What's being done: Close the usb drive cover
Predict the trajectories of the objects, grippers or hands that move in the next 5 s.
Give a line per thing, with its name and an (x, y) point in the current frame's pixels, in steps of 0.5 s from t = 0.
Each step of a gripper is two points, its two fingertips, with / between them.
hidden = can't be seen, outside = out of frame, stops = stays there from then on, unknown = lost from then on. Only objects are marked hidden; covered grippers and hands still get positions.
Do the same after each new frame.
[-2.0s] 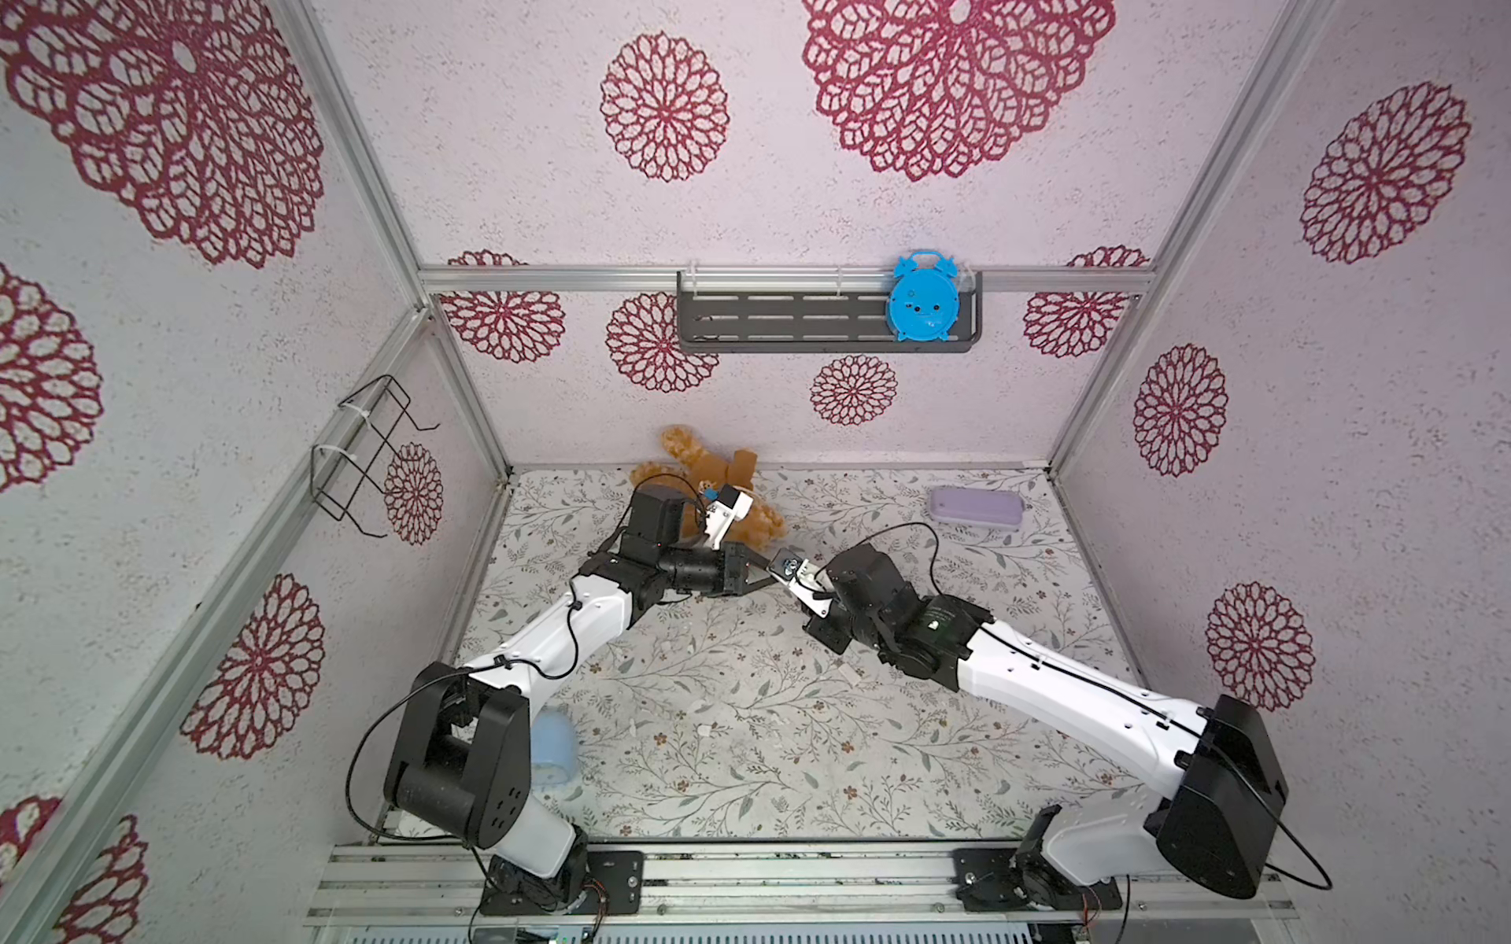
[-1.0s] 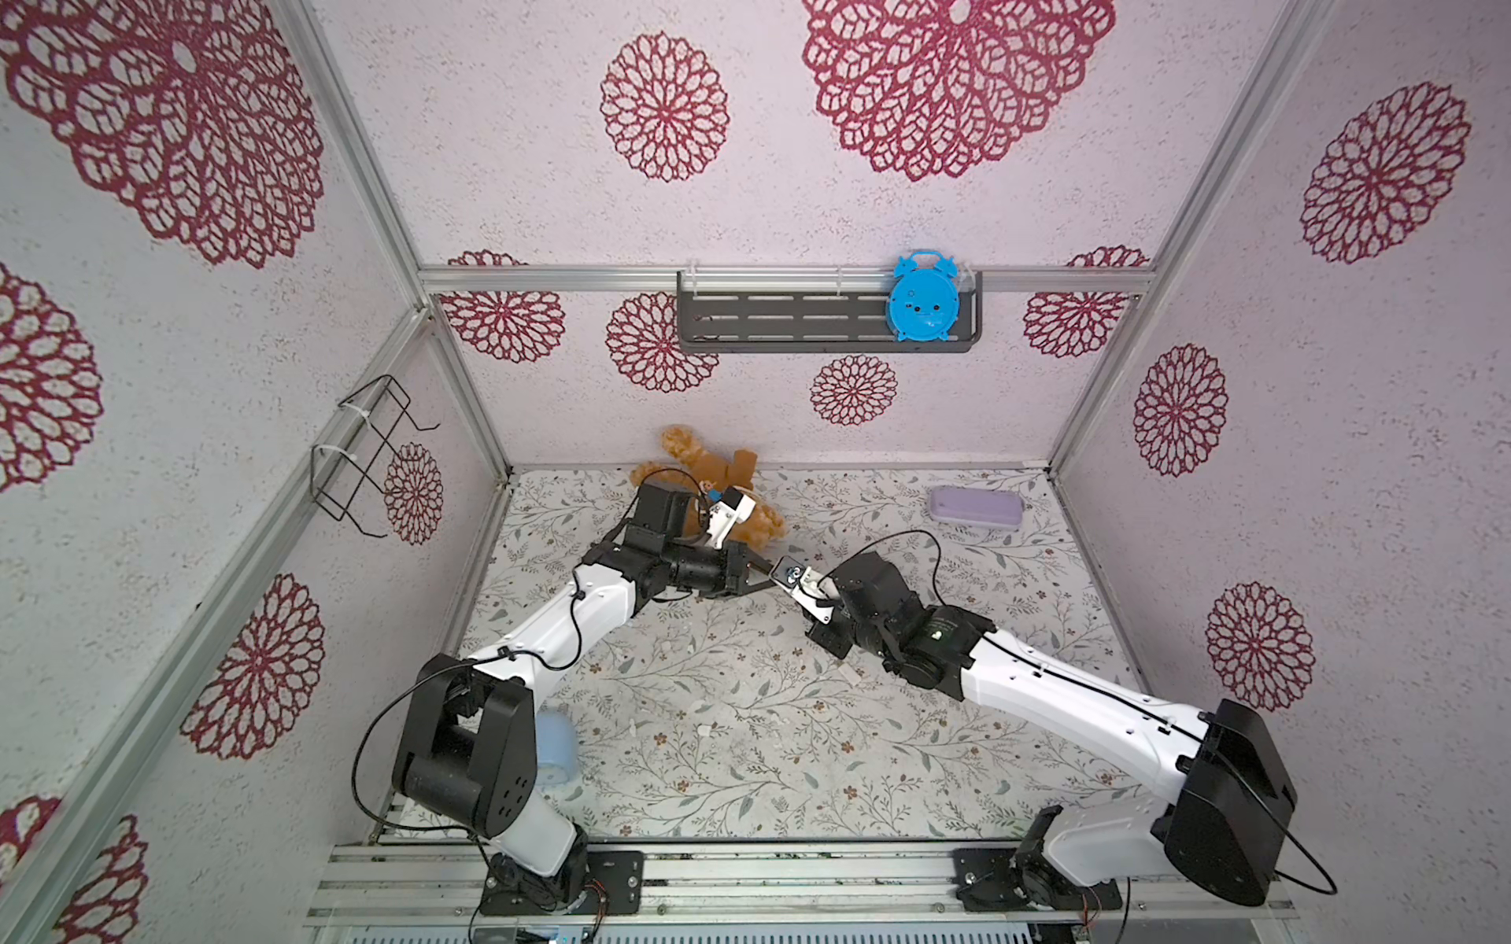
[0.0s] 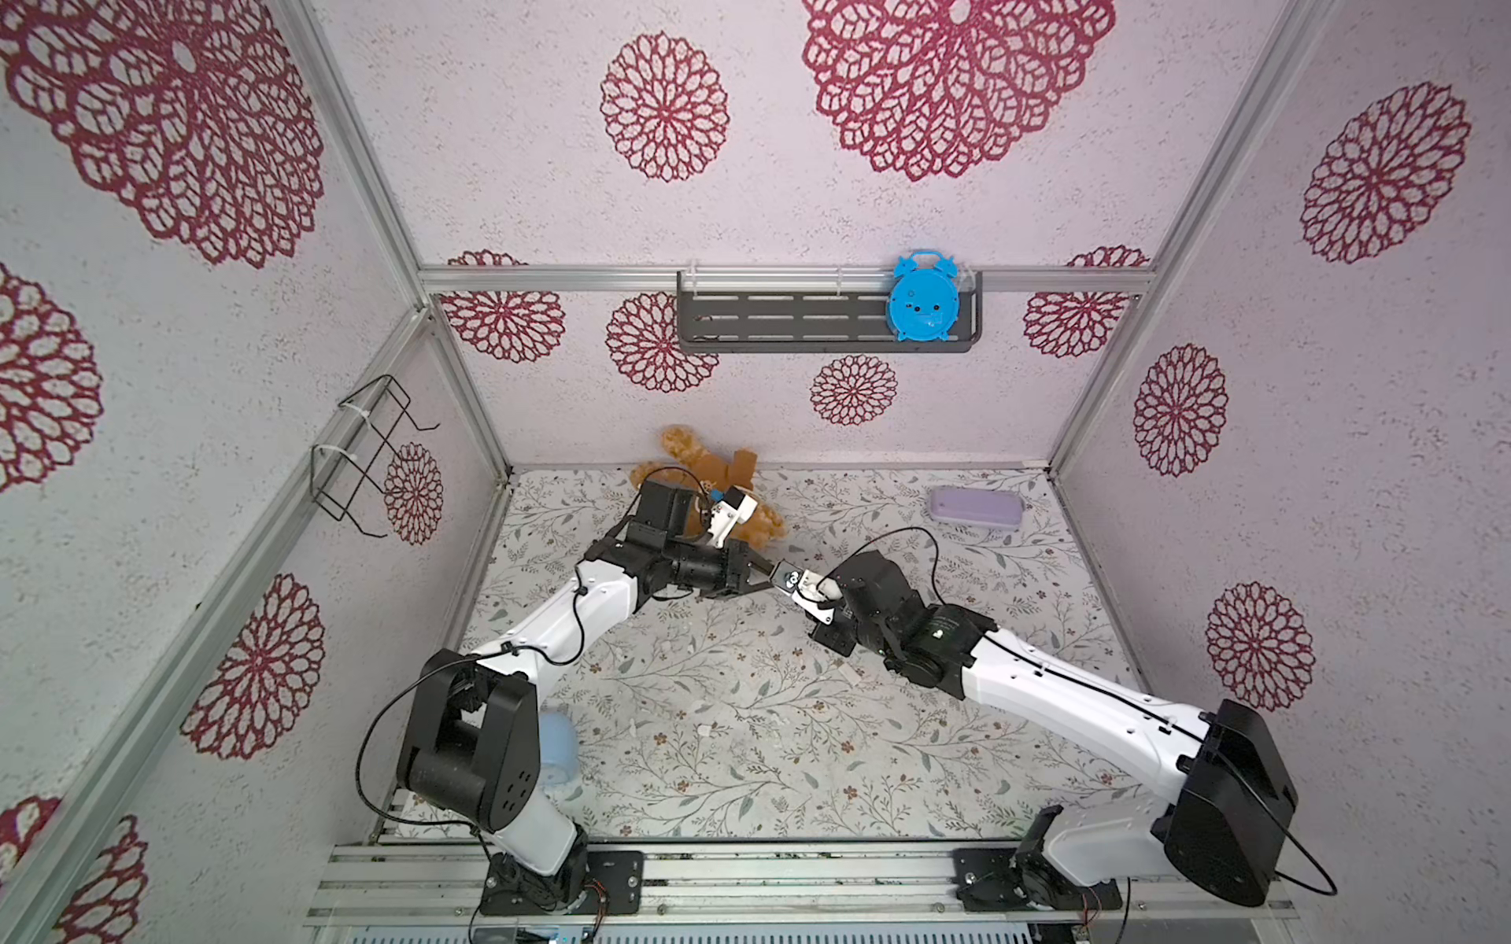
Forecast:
white usb drive: (779, 578) (779, 578) (779, 578) (767, 572) (748, 562) stops
robot's left gripper: (782, 581)/(785, 580) (782, 576)/(785, 575) (791, 585)/(793, 583) (753, 568)/(756, 566) stops
robot's right gripper: (805, 599)/(810, 589) (804, 596)/(810, 587) (781, 570)/(786, 562) (839, 511)/(860, 499) (800, 519)/(819, 513) (810, 522)/(829, 517) (801, 511)/(820, 509) (809, 537)/(825, 530) (807, 536)/(827, 531) (787, 534)/(810, 528) (794, 539)/(807, 535)

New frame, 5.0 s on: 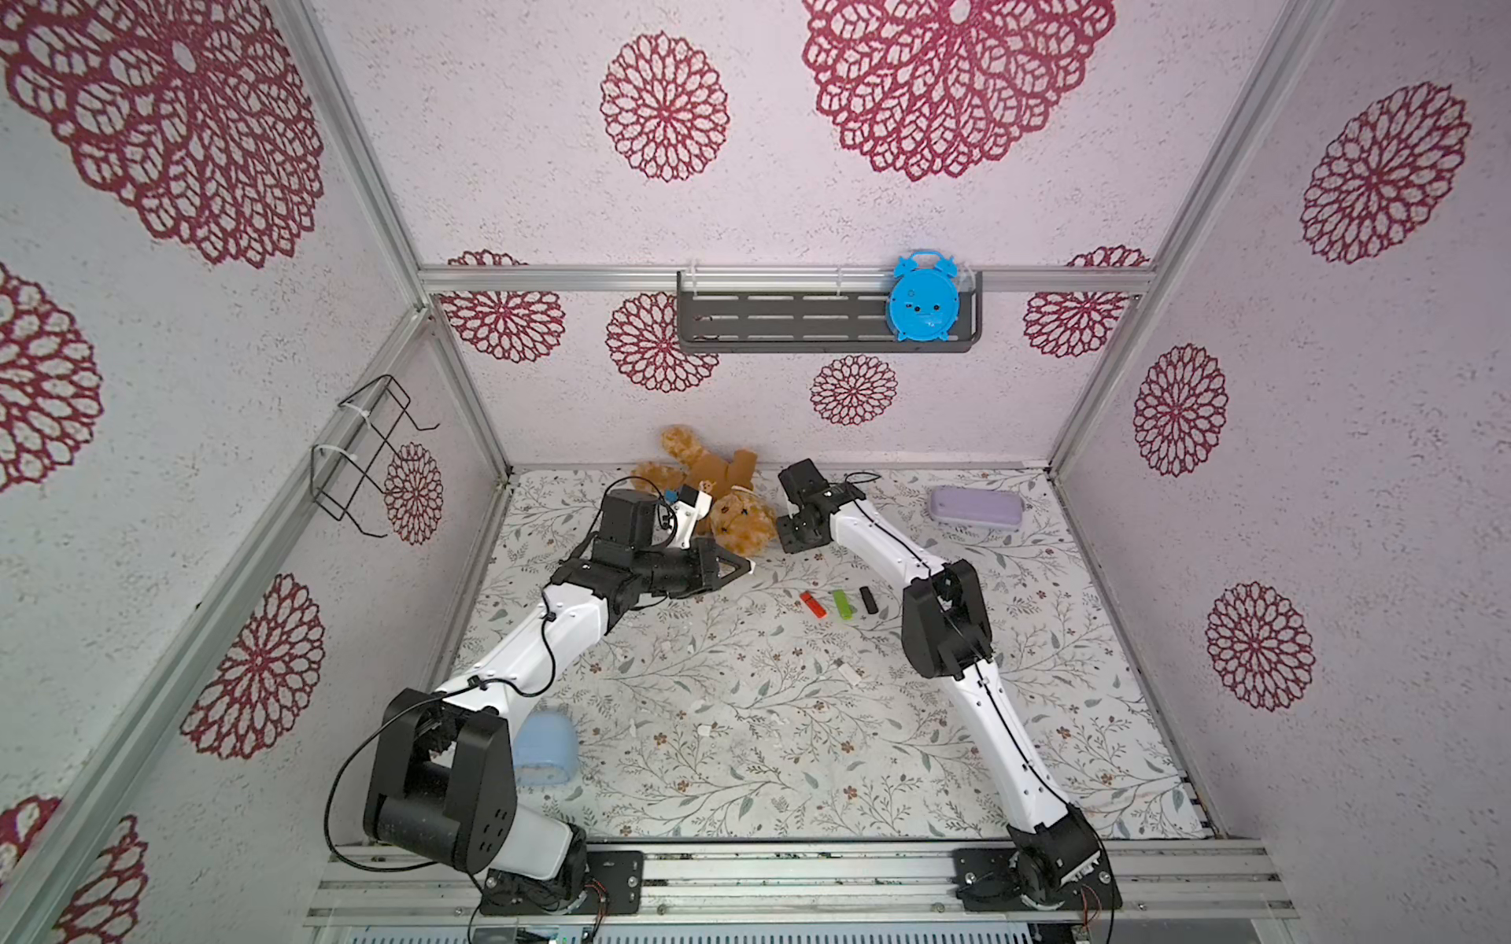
white usb drive: (751, 564) (739, 564) (729, 564) (725, 564) (729, 566) (739, 574) (760, 580) (768, 588) stops
robot's left gripper: (744, 567)/(747, 566) (733, 566)/(736, 565) (723, 567)/(726, 566) (718, 569)/(722, 568) (718, 567)/(722, 566) (733, 579)/(736, 578) (756, 584)/(759, 583) (765, 588)/(768, 587) stops
robot's right gripper: (794, 539)/(807, 535) (788, 568)/(796, 564) (769, 633)/(776, 628) (796, 678)/(807, 670) (802, 679)/(810, 672) (804, 645)/(811, 637) (793, 622)/(800, 613) stops

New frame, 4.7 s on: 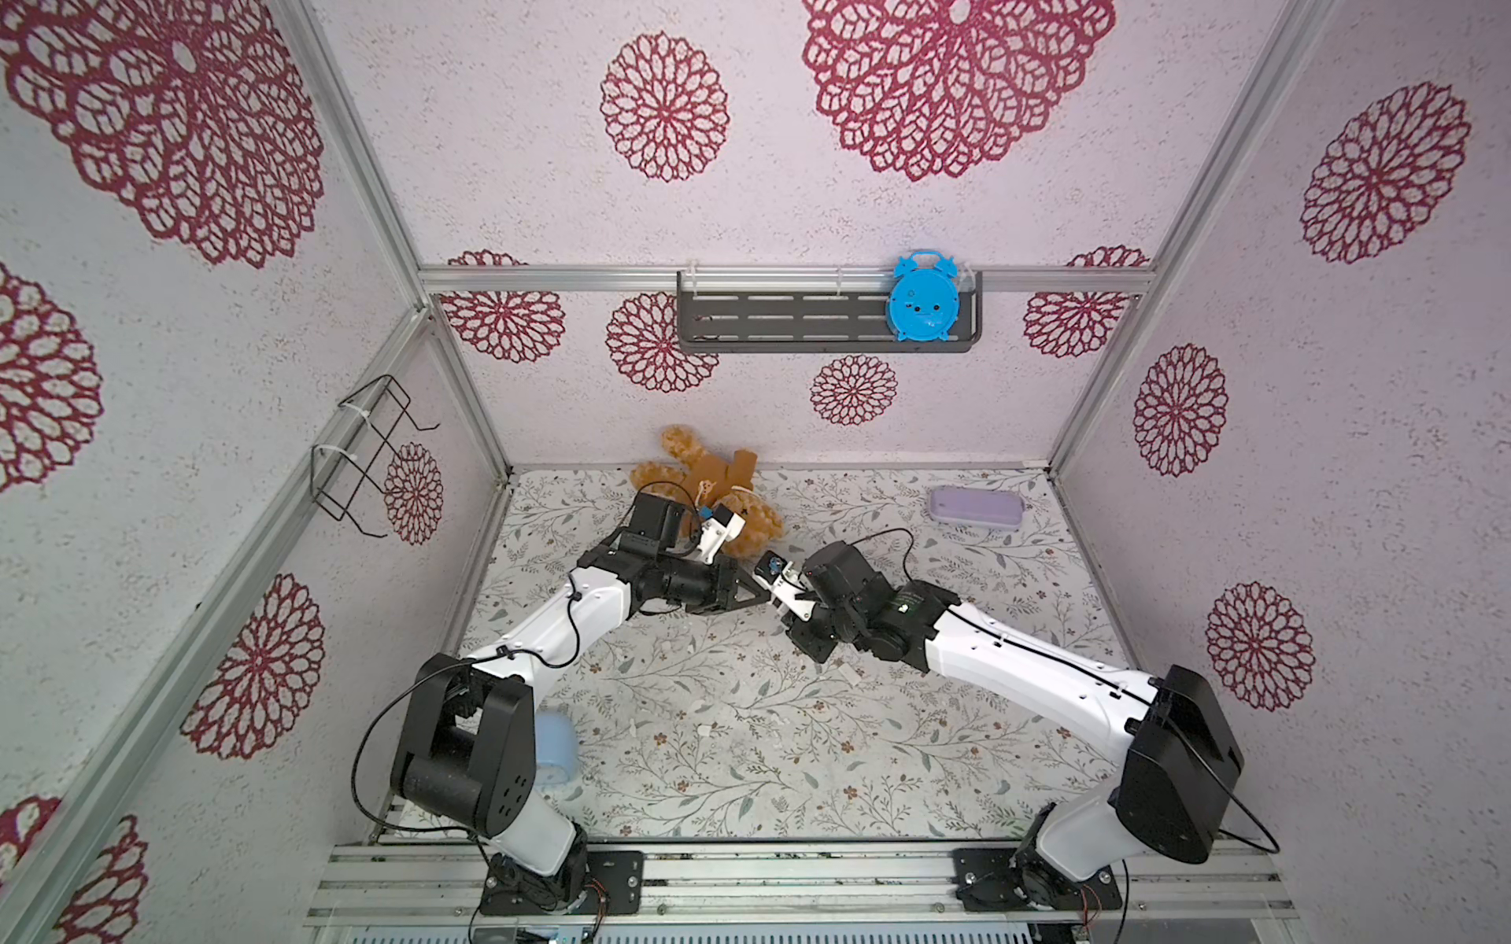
white usb drive: (772, 595) (773, 594) (774, 593) (774, 592) (776, 589) (777, 585) (777, 584) (777, 583) (777, 583) (771, 562) hidden
robot's left gripper: (766, 597)/(769, 597) (767, 595)/(770, 594) (770, 593)/(773, 593) (770, 595)/(773, 595) (773, 596)/(777, 595) (775, 587)/(778, 587) (777, 582)/(780, 581) (776, 581)/(779, 580) (774, 583)/(777, 583) (762, 566)/(779, 563) (672, 569)/(704, 564)

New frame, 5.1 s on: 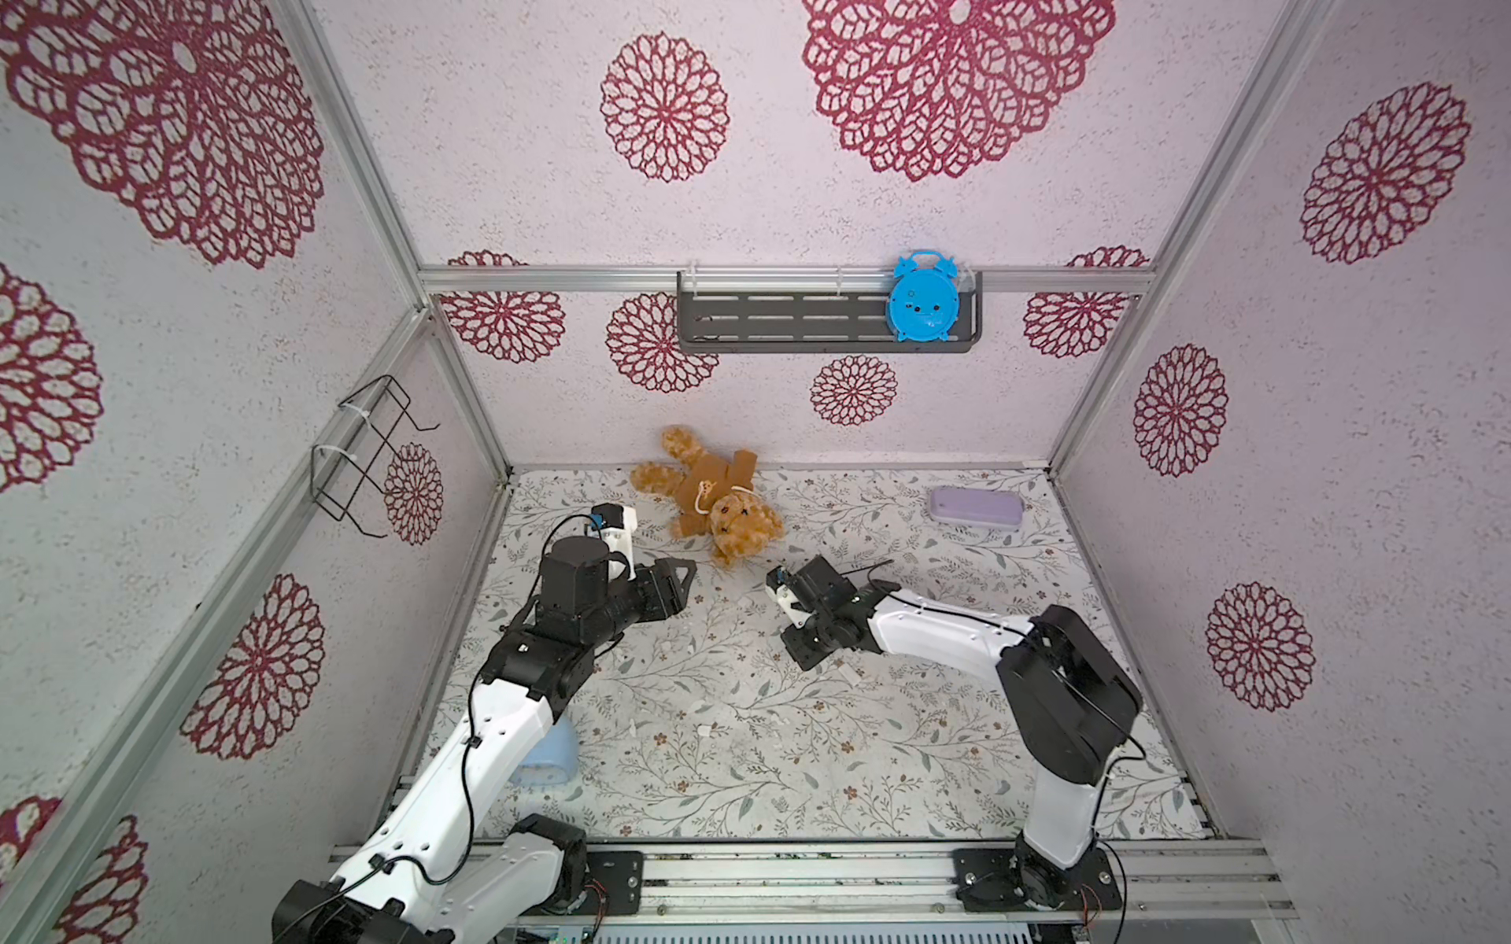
robot's left gripper: (659, 571)/(694, 565) (628, 576)/(671, 567) (572, 596)/(619, 570) (546, 625)/(587, 587) (540, 631)/(582, 592) (539, 633)/(581, 594) (542, 632)/(584, 594) (576, 619)/(612, 588) (717, 613)/(736, 598) (753, 616)/(763, 608) (767, 614)/(774, 609)
robot's right gripper: (793, 646)/(801, 640) (790, 653)/(806, 642) (739, 665)/(753, 640) (717, 735)/(722, 707) (707, 738)/(711, 710) (709, 740)/(711, 721) (708, 736)/(710, 724) (740, 699)/(743, 689) (781, 646)/(787, 636) (777, 629)/(784, 620) (773, 623)/(780, 614)

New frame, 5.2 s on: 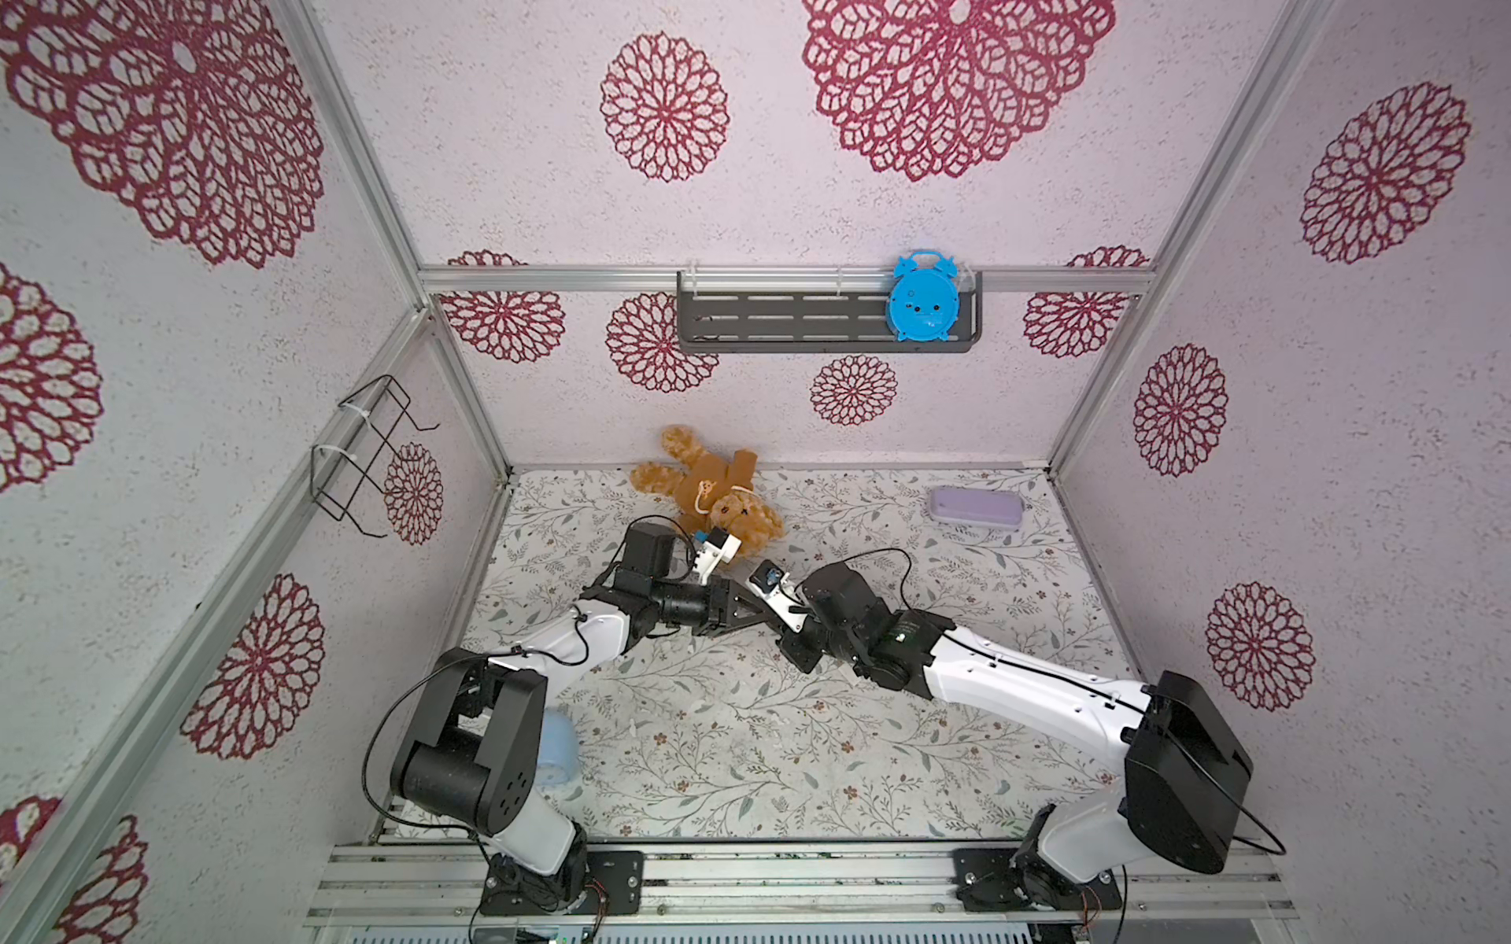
white usb drive: (770, 614) (765, 600) (761, 586) stops
robot's left gripper: (767, 616)/(773, 612) (768, 615)/(770, 614) (758, 594)/(761, 593) (752, 578)/(755, 577) stops
robot's right gripper: (771, 621)/(778, 612) (770, 622)/(779, 612) (868, 612)/(889, 604) (967, 639)/(991, 642) (948, 637)/(971, 637) (938, 647)/(960, 643) (940, 650)/(962, 647) (939, 648)/(955, 646) (943, 653)/(953, 651) (902, 639)/(910, 636) (839, 632)/(846, 625)

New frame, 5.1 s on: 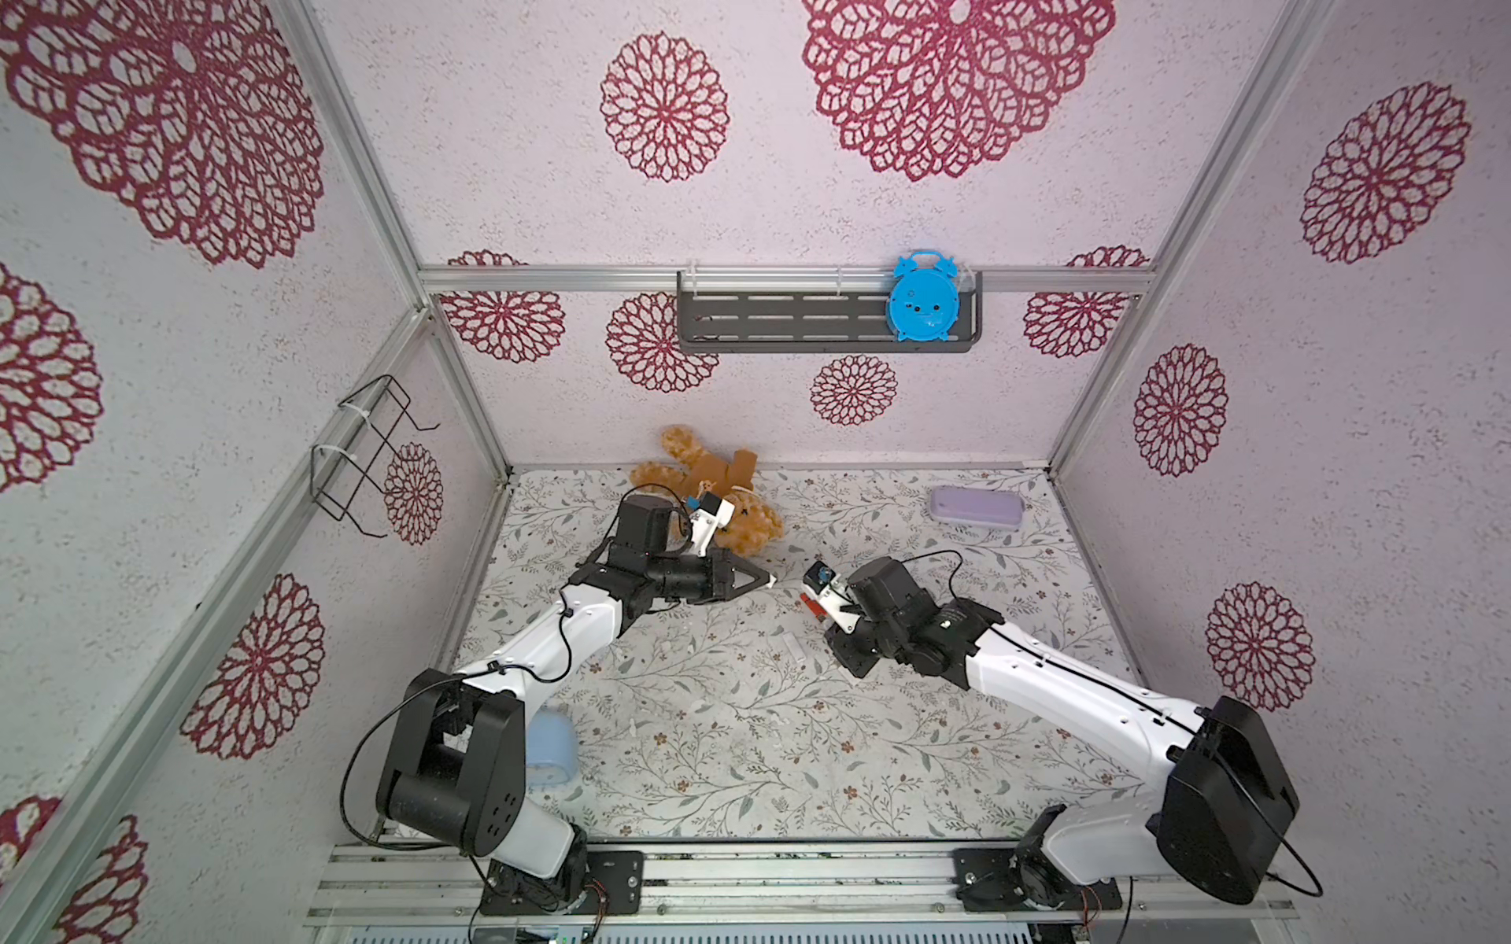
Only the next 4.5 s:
robot's left gripper: (765, 579)/(768, 579) (776, 597)/(779, 597) (779, 598)/(782, 598) (779, 598)/(782, 598) (780, 599)/(783, 598) (784, 596)/(787, 595) (786, 591)/(789, 591) (786, 587)/(788, 587) (751, 551)/(774, 548) (691, 545)/(729, 544)
robot's right gripper: (830, 636)/(837, 628) (807, 630)/(813, 621) (800, 626)/(806, 617) (798, 624)/(805, 615) (796, 621)/(802, 612) (797, 616)/(804, 608) (797, 609)/(804, 600) (796, 603)/(802, 595) (847, 614)/(855, 608) (881, 654)/(889, 652)

